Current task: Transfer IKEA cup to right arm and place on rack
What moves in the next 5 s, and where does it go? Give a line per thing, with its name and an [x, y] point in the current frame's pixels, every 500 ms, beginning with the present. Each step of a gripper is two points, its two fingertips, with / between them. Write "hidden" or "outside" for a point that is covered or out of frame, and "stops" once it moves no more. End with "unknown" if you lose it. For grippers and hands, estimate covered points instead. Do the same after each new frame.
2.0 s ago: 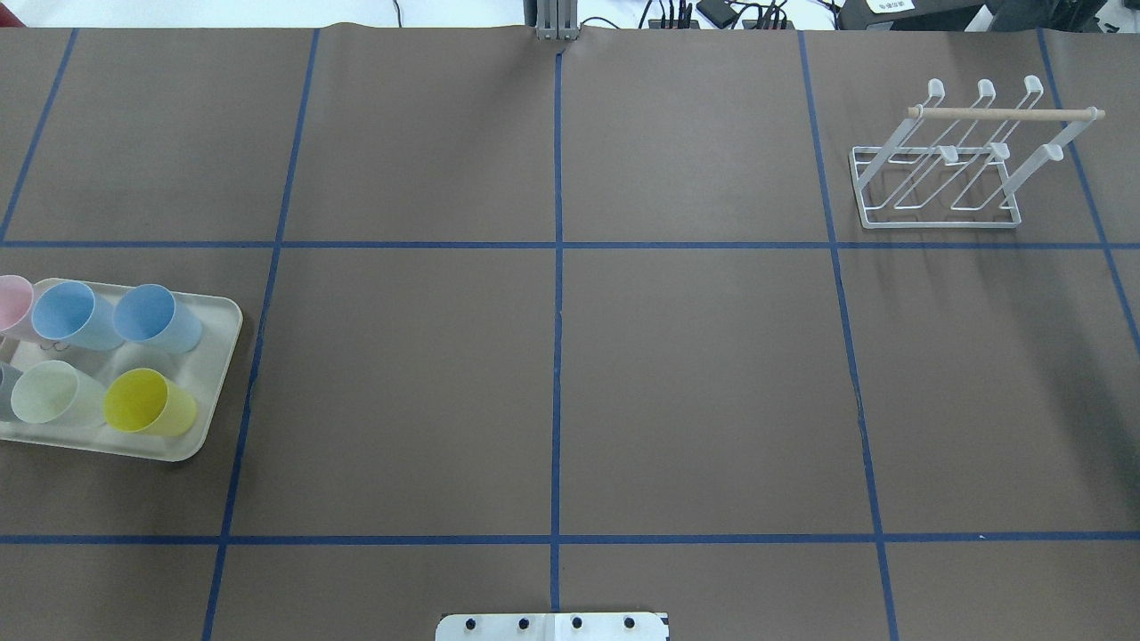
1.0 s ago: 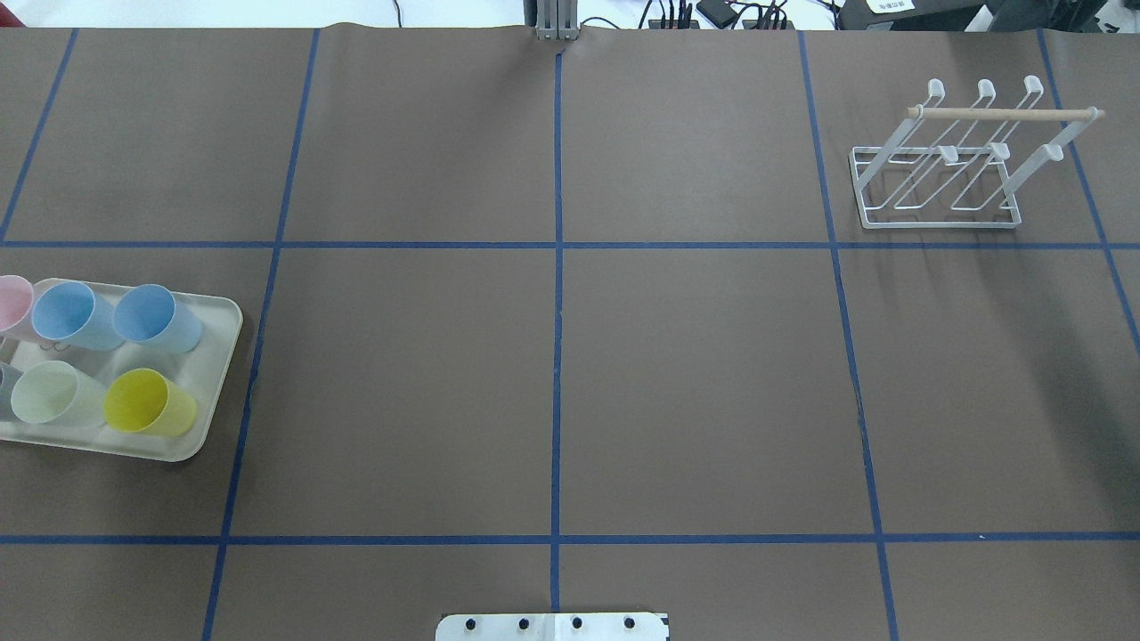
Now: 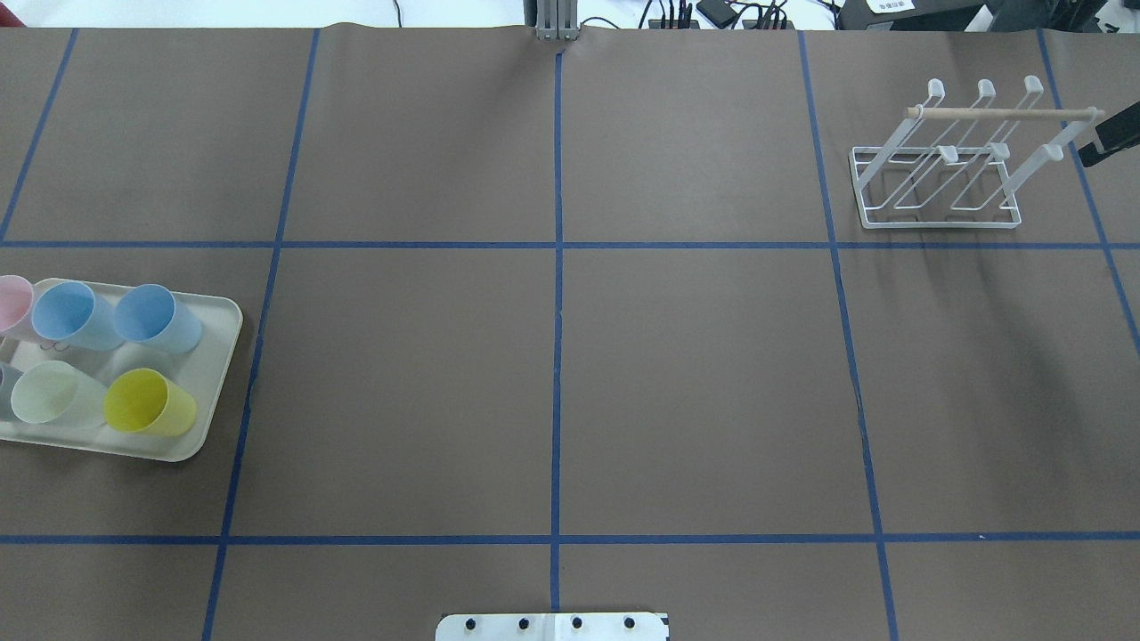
pink cup: [20, 308] [20, 308] [20, 308] [20, 308] [20, 308] [18, 306] [14, 300] [6, 283] hidden [17, 73] [125, 63]
robot's left gripper: outside outside outside outside/[12, 289] outside/[6, 302] outside/[5, 313] outside outside outside outside [18, 47]/[18, 46]
robot's right gripper: [1083, 161]/outside [1047, 168]/[1109, 158] [1030, 157]/[1094, 149] [1024, 149]/[1088, 141] [997, 126]/[1061, 120] [944, 114]/[1009, 113] [905, 92]/[972, 91] [883, 72]/[949, 68] [827, 74]/[894, 75] [758, 69]/[824, 86] [677, 56]/[735, 94]

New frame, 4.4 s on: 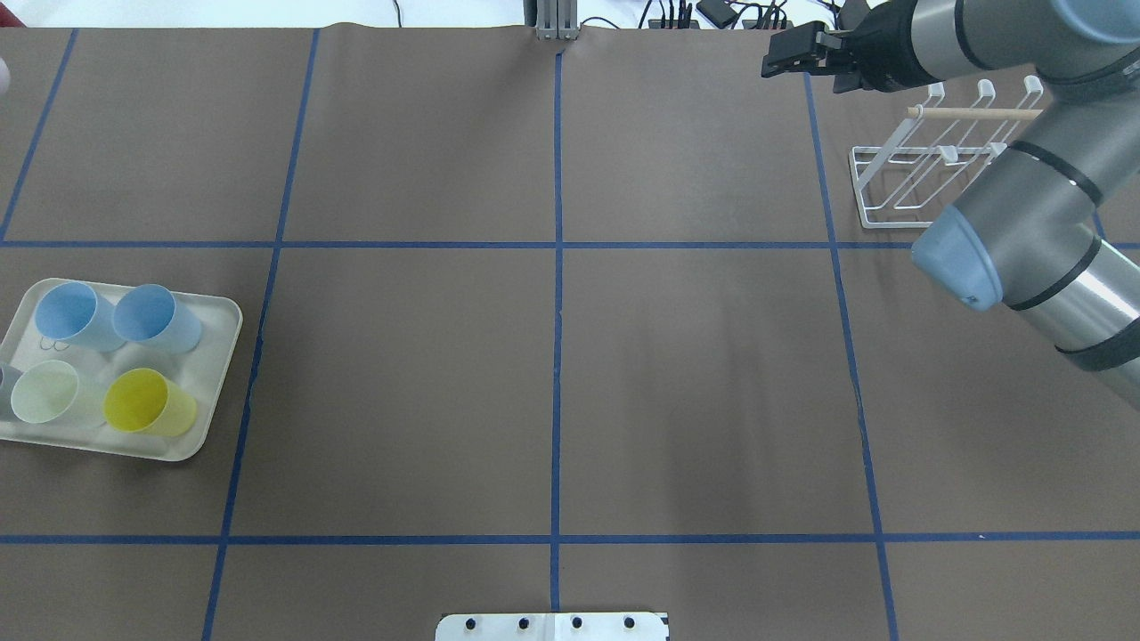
pink cup: [0, 75] [108, 65] [216, 55] [313, 42] [343, 25] [372, 33] [408, 52] [434, 66] [456, 82] stops
robot's left gripper: outside outside [176, 48]/[176, 46] [309, 79]/[309, 77] [337, 63]/[336, 61] [383, 80]/[382, 78] [417, 94]/[415, 92] [439, 111]/[437, 109] [464, 123]/[463, 121] stops
robot's right gripper: [767, 71]/[833, 85] [696, 57]/[755, 92] [558, 38]/[609, 97] [513, 19]/[555, 90] [488, 10]/[521, 89] [472, 14]/[499, 96] [462, 21]/[489, 102] [459, 23]/[487, 105] [458, 25]/[486, 106] [458, 27]/[486, 108] [457, 38]/[479, 101]

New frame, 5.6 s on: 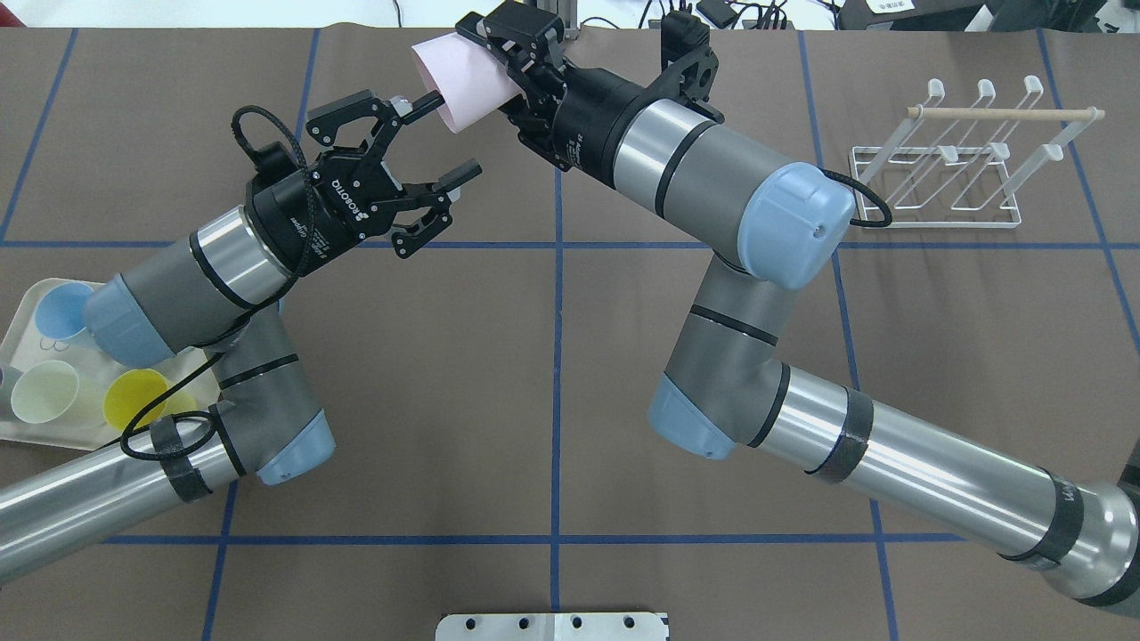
pink cup: [468, 78] [577, 53] [685, 28] [881, 47] [1044, 104] [1091, 123] [1097, 126] [1104, 130] [1096, 130] [1091, 134] [1045, 162]
robot's left gripper: [476, 158]/[443, 99] [464, 164]/[419, 83] [399, 101]/[375, 20] [297, 94]/[289, 28] [276, 106]/[270, 44] [274, 111]/[267, 49] [273, 115]/[268, 54] [272, 116]/[266, 55] [264, 123]/[258, 63] stops
robot's right gripper: [465, 26]/[486, 85] outside/[544, 23] outside/[687, 11] [864, 14]/[917, 37] [1019, 91]/[1083, 97] [1087, 118]/outside [1078, 119]/outside [1071, 117]/[1132, 115] [1062, 116]/[1122, 114] [1056, 120]/[1115, 118] [1038, 130]/[1117, 128]

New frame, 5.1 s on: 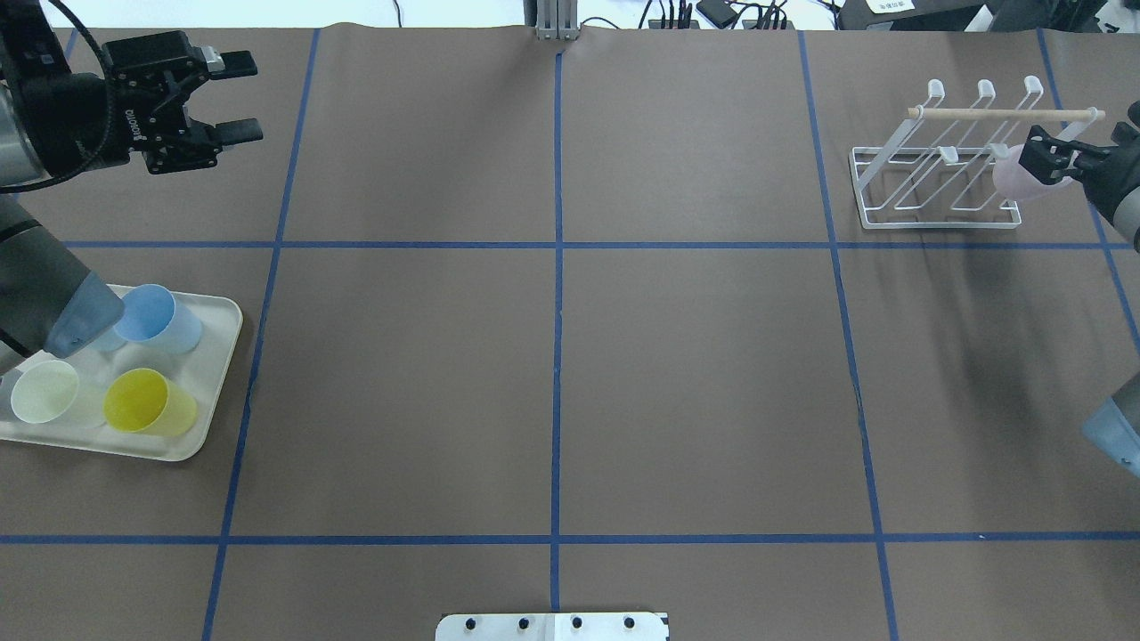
robot's left gripper: [261, 126]/[255, 67] [236, 128]/[231, 70] [107, 131]/[116, 98] [44, 128]/[69, 113] outside/[31, 84] outside/[7, 186] [0, 259]/[63, 279] [3, 278]/[62, 303] [10, 282]/[61, 305] [22, 287]/[62, 306] [36, 297]/[72, 314]
robot's right gripper: [1034, 131]/[1112, 128] [1045, 114]/[1119, 112] [1040, 119]/[1099, 124] [977, 98]/[1024, 121] [920, 74]/[963, 108] [862, 68]/[901, 113] [833, 65]/[871, 114] stops

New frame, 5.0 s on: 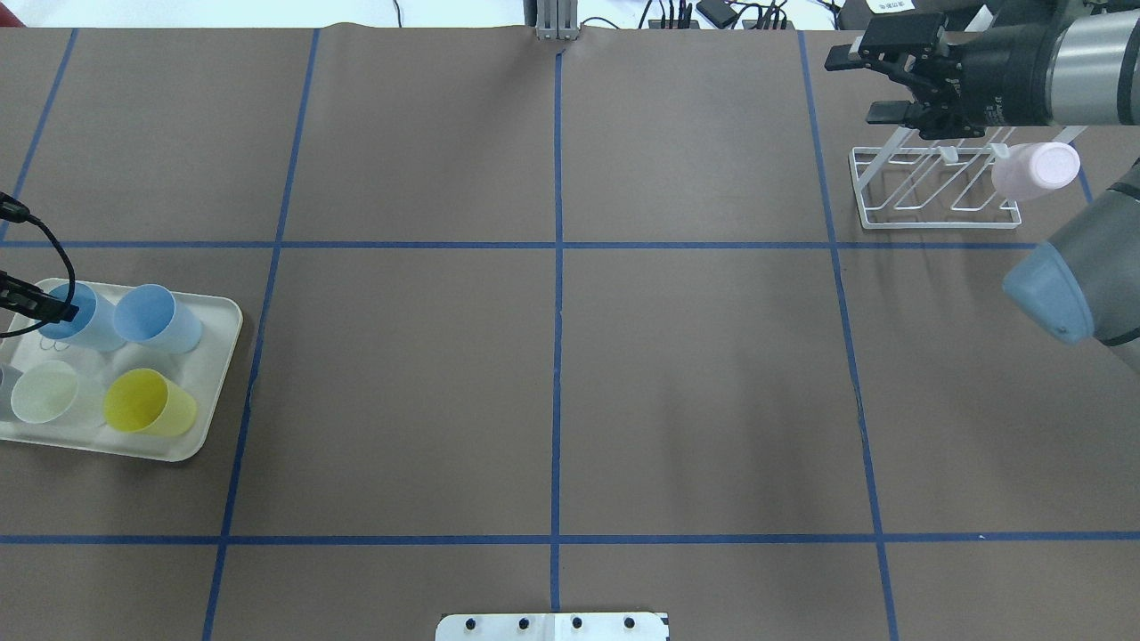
light blue cup: [80, 317] [55, 256] [29, 196] [4, 135] [87, 88] [188, 43] [262, 46] [340, 53] [411, 66] [452, 91] [487, 116]
robot's left gripper: [36, 297]/[72, 314] [55, 307]/[59, 310] outside outside [17, 54]/[20, 53] [166, 62]/[168, 60] [243, 77]/[243, 74] [343, 86]/[342, 82] [417, 108]/[415, 105] [457, 132]/[456, 129] [493, 156]/[491, 153]
robot's right gripper: [827, 63]/[865, 112] [826, 62]/[864, 111] [821, 60]/[859, 109] [804, 50]/[842, 102] [750, 37]/[787, 98] [672, 8]/[698, 88] [597, 48]/[617, 127] [545, 77]/[567, 154] [526, 59]/[548, 138] [524, 65]/[547, 142] [521, 73]/[544, 149]

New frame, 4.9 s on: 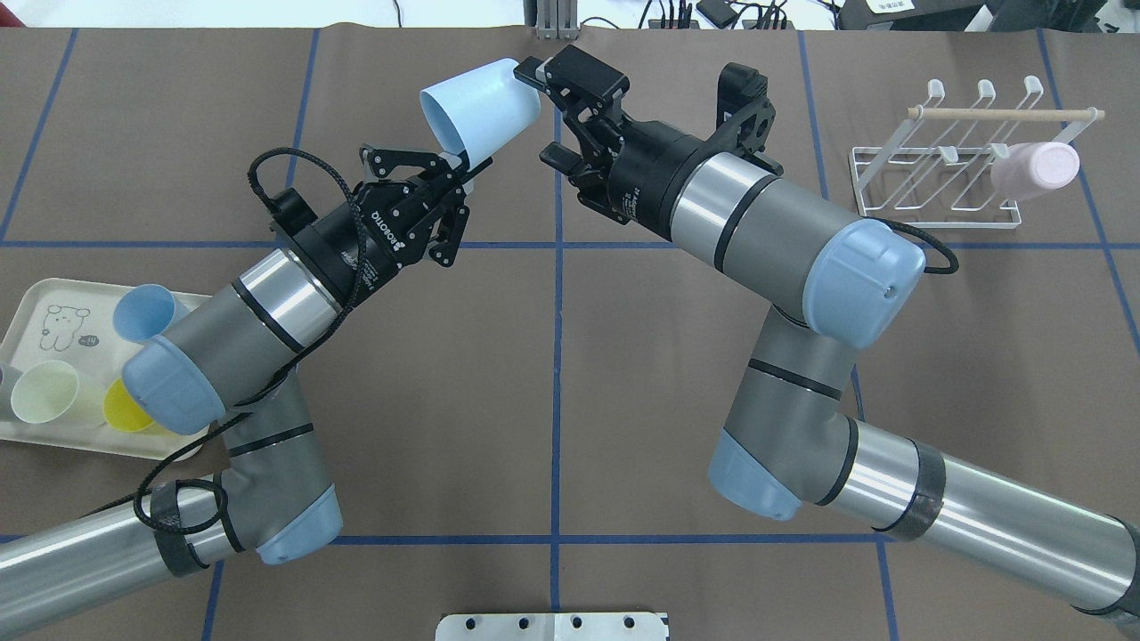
light blue cup: [481, 109] [503, 134] [515, 148] [521, 156] [524, 162] [524, 165] [535, 140] [588, 77] [690, 11] [828, 5] [999, 12]
robot's left gripper: [485, 151]/[483, 148] [507, 172]/[505, 170] [522, 182]/[520, 180] [528, 192]/[527, 189] [537, 202]/[536, 199] [547, 214]/[536, 193] [546, 243]/[503, 167] [541, 241]/[497, 164] [536, 229]/[498, 154] [527, 214]/[513, 151] [527, 221]/[533, 165]
robot's right gripper: [522, 71]/[545, 147] [520, 78]/[543, 153] [518, 83]/[541, 158] [518, 86]/[541, 160] [516, 87]/[539, 158] [518, 90]/[534, 142] [527, 76]/[542, 127] outside/[596, 52] outside outside outside

